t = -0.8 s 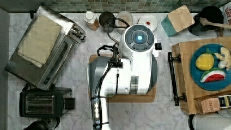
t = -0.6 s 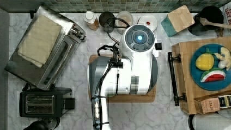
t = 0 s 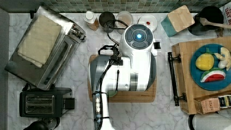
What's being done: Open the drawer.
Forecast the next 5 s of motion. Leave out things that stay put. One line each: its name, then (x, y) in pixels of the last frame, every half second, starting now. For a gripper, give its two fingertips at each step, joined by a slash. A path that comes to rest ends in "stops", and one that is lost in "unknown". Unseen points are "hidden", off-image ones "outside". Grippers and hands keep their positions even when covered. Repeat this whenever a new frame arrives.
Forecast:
gripper: (135, 63)/(121, 52) (144, 66)/(126, 62) (160, 77)/(142, 79) (176, 74)/(159, 76) (181, 72)/(164, 75) (182, 69)/(165, 71) (181, 72)/(165, 74) (181, 75)/(165, 76) (180, 75)/(164, 77) (178, 73)/(162, 74) (176, 77)/(161, 78)

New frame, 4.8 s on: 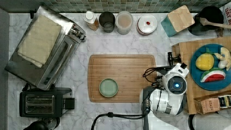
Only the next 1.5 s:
wooden drawer with black handle: (179, 78) (179, 78) (179, 78) (174, 79)
gripper: (176, 76)/(161, 77) (176, 77)/(161, 79) (175, 78)/(160, 80) (163, 79)/(148, 79)

